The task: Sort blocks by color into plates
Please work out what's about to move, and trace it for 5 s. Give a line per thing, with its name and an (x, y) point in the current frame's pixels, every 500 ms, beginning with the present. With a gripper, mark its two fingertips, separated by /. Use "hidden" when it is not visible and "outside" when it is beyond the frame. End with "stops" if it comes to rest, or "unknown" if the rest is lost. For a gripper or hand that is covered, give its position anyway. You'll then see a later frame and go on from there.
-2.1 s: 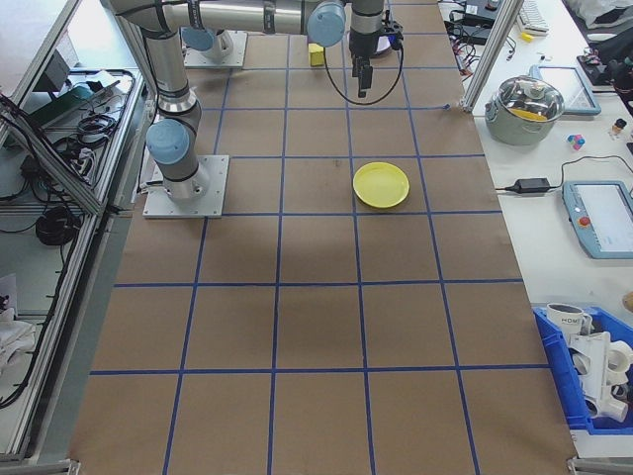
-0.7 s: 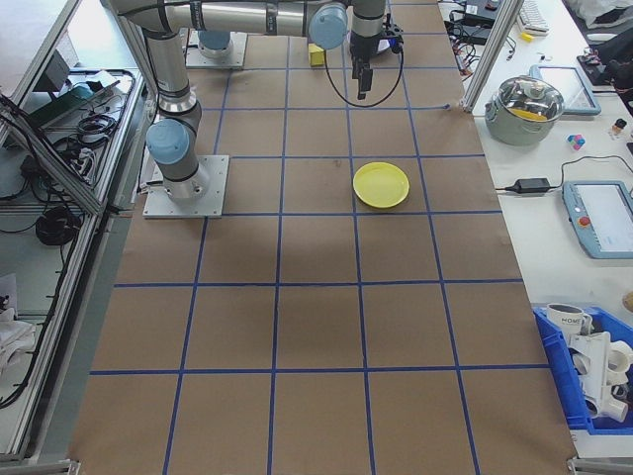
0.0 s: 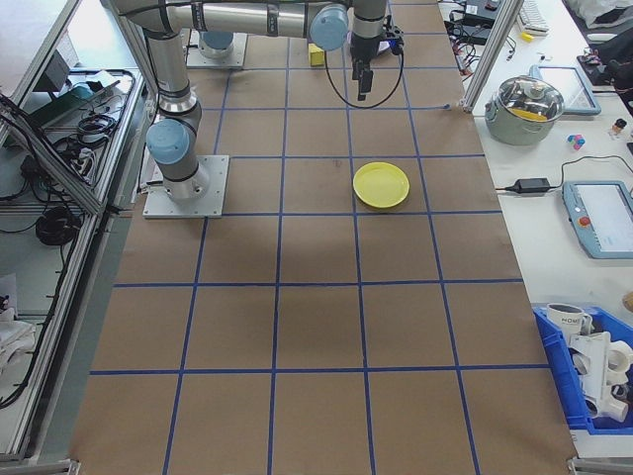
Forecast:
robot's left gripper: (325, 10)/(325, 23) (324, 17)/(325, 28) (321, 21)/(322, 32) (317, 24)/(319, 35) (316, 30)/(317, 40) (316, 37)/(316, 37) (315, 33)/(315, 33) (326, 16)/(326, 16) (362, 17)/(362, 17) (374, 20)/(373, 31) (375, 20)/(376, 31)

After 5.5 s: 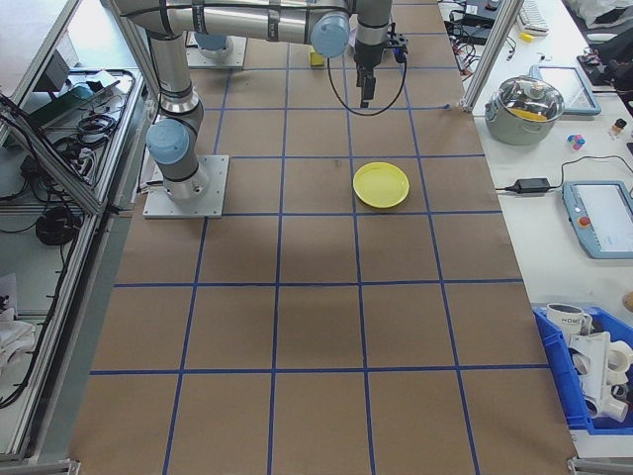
yellow block: (316, 54) (316, 54) (316, 54) (316, 54) (316, 56) (313, 71) (309, 87) (310, 98) (314, 105) (317, 112) (318, 113)
robot's left gripper: (366, 5)/(369, 17) (332, 26)/(337, 37) (317, 43)/(321, 54) (315, 55)/(317, 59) (317, 56)/(317, 56) (313, 66)/(313, 66) (307, 85)/(307, 85) (306, 99)/(308, 107) (312, 101)/(315, 114) (319, 91)/(321, 103) (337, 53)/(336, 63)

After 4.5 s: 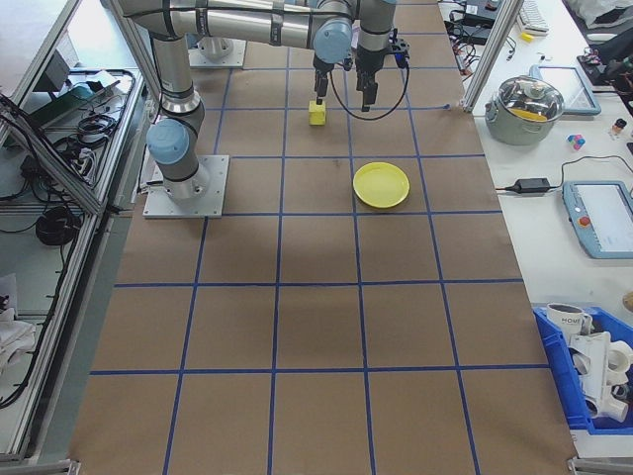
yellow block: (318, 113) (318, 113) (318, 113) (318, 113) (318, 113) (318, 113) (318, 112) (325, 109) (332, 106) (341, 108) (363, 136)
robot's left gripper: (320, 89)/(321, 101) (338, 49)/(337, 59) outside outside outside outside outside outside stops
robot's right gripper: (360, 91)/(365, 111) (358, 86)/(362, 107) (339, 83)/(337, 101) (323, 92)/(322, 110) (320, 96)/(320, 113) (319, 100)/(320, 116) (318, 100)/(318, 117) (317, 113)/(317, 114) (322, 111)/(322, 111) (343, 105)/(343, 105) (372, 137)/(372, 137)

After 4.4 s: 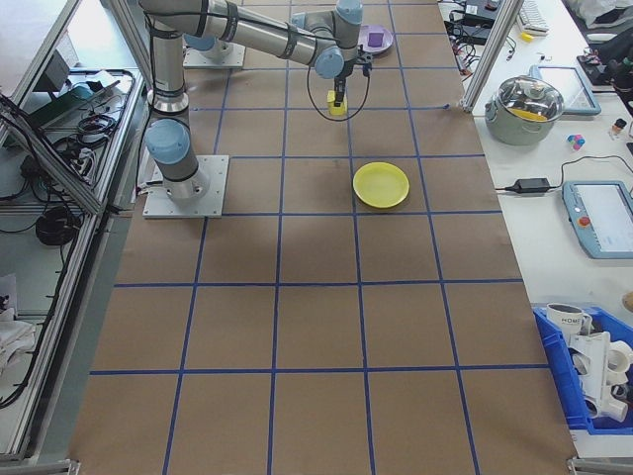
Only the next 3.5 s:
yellow block: (337, 103) (359, 131) (380, 159) (380, 171) (389, 181) stops
robot's right gripper: (337, 103)/(337, 103) (369, 131)/(369, 131) (380, 160)/(381, 163) (378, 156)/(384, 174) (385, 147)/(391, 165) (374, 119)/(378, 139) (346, 81)/(347, 101) (341, 69)/(344, 88)

